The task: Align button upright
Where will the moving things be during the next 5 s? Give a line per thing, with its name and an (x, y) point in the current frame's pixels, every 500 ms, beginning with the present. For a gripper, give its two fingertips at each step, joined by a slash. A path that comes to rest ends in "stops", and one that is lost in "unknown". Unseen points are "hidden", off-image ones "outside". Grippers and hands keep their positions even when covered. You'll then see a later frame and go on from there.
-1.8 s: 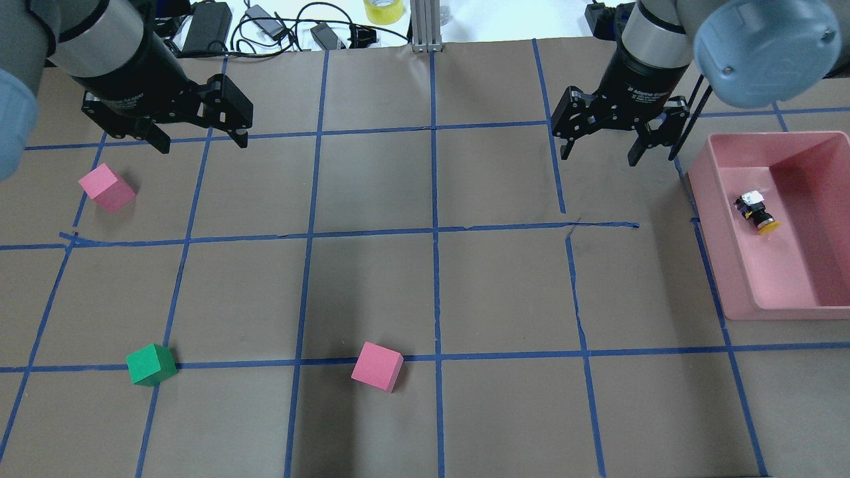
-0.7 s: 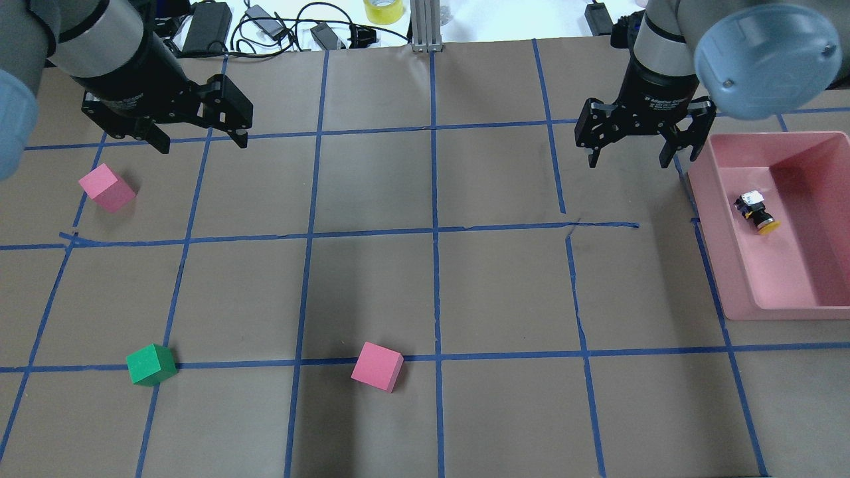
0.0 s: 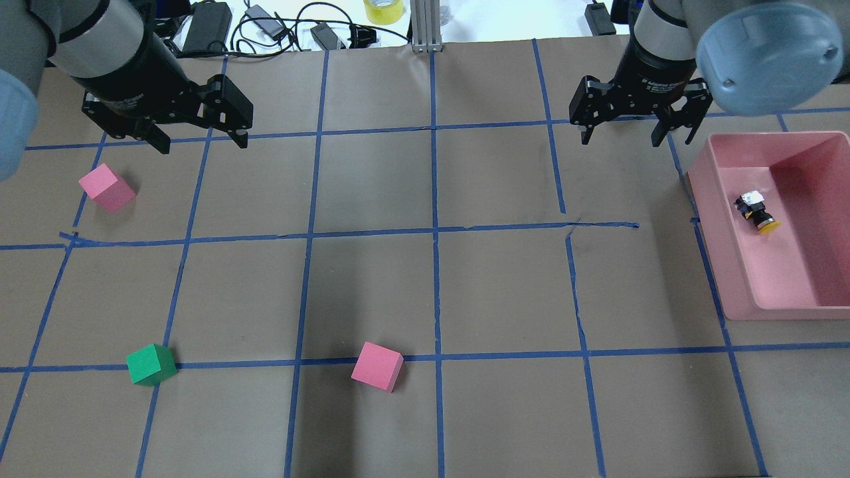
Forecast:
robot's right gripper: (586, 140)/(651, 142) (609, 128)/(674, 134) (662, 129)/(728, 131) (727, 134)/(793, 133) (757, 168)/(817, 164) (759, 197)/(816, 198) (746, 213)/(800, 217) (738, 223)/(790, 228) (732, 232)/(783, 237) (741, 238)/(766, 241) (778, 222)/(778, 222)

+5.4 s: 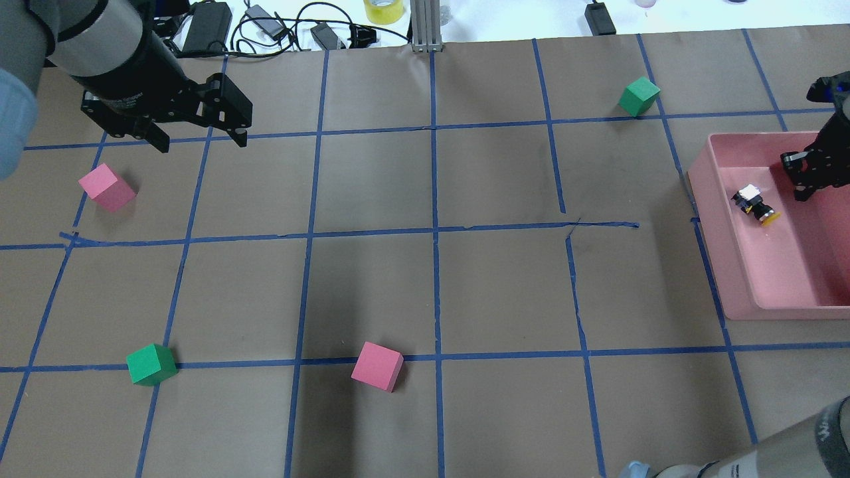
robot's right gripper: (798, 198)/(798, 198) (801, 191)/(802, 191) (763, 217)/(805, 218) (750, 241)/(804, 240) (758, 250)/(811, 249) (766, 211)/(819, 210) (751, 193)/(802, 196) (747, 193)/(796, 195) (747, 197)/(793, 189) stops

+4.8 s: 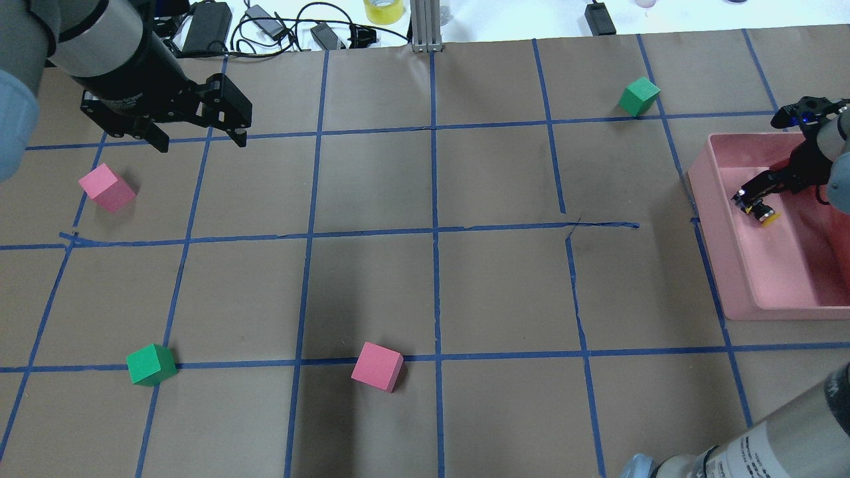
yellow-capped black push button: (754, 204) (754, 204) (765, 199) (783, 186) (780, 161) (712, 137) (578, 137) (454, 140) (420, 161) (422, 185) (422, 187)
robot's left gripper: (169, 146)/(240, 140) (169, 146)/(240, 140) (169, 146)/(240, 140) (169, 146)/(240, 140) (169, 146)/(240, 140) (167, 145)/(239, 139) (167, 144)/(239, 139) (167, 142)/(239, 136) (167, 142)/(239, 136) (159, 141)/(232, 136) (159, 115)/(231, 112)
robot's right gripper: (746, 200)/(790, 190) (741, 206)/(784, 197) (753, 207)/(774, 204) (769, 192)/(791, 190) (782, 170)/(805, 168) (697, 141)/(721, 140) (546, 133)/(568, 135) (445, 140)/(465, 144) (410, 161)/(429, 165) (409, 169)/(442, 176) (433, 154)/(481, 165)

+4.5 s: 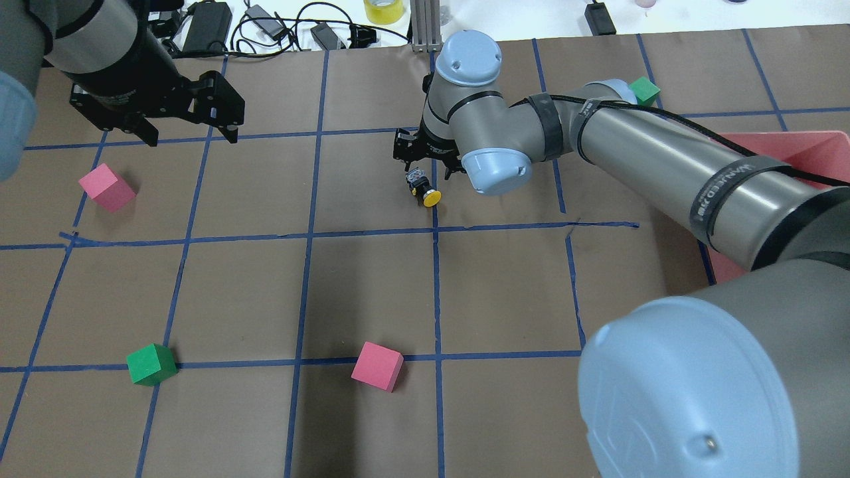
robot's left gripper: (158, 139)/(231, 135) (160, 114)/(232, 111) (202, 121)/(266, 117) (285, 153)/(340, 138) (356, 183)/(402, 162) (400, 193)/(438, 168) (403, 196)/(440, 171) (408, 204)/(442, 182) (415, 200)/(437, 186) (431, 183)/(445, 174) (425, 175)/(439, 163)
robot's right gripper: (409, 169)/(443, 176) (439, 152)/(488, 162) (518, 142)/(575, 138) (555, 150)/(614, 140) (585, 150)/(646, 141) (599, 156)/(659, 141) (597, 161)/(656, 145) (597, 160)/(655, 144) (598, 153)/(658, 136) stops

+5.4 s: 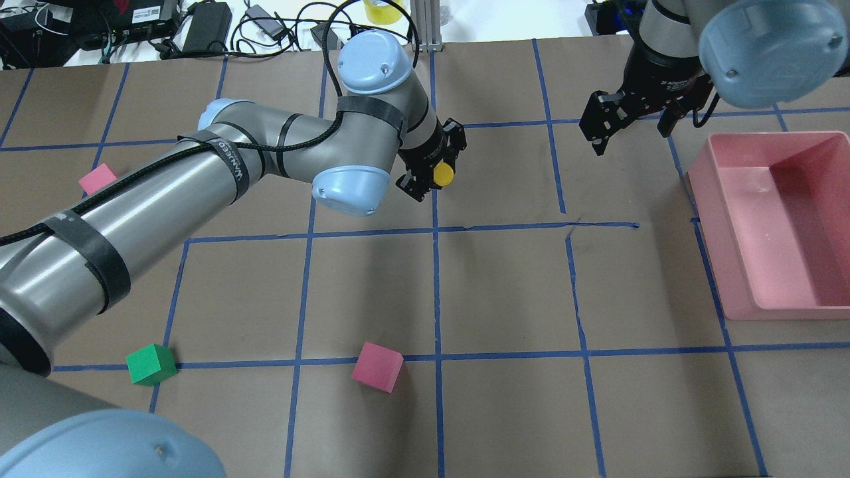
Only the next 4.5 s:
yellow-capped black push button: (441, 178) (440, 193) (439, 207) (442, 214) stops
robot's left gripper: (436, 185)/(448, 170) (443, 204)/(453, 188) (437, 221)/(447, 207) (435, 228)/(453, 203) (408, 199)/(437, 160) (355, 148)/(401, 113) (282, 121)/(348, 114) (209, 138)/(280, 142) (177, 143)/(250, 148) (166, 139)/(238, 143)

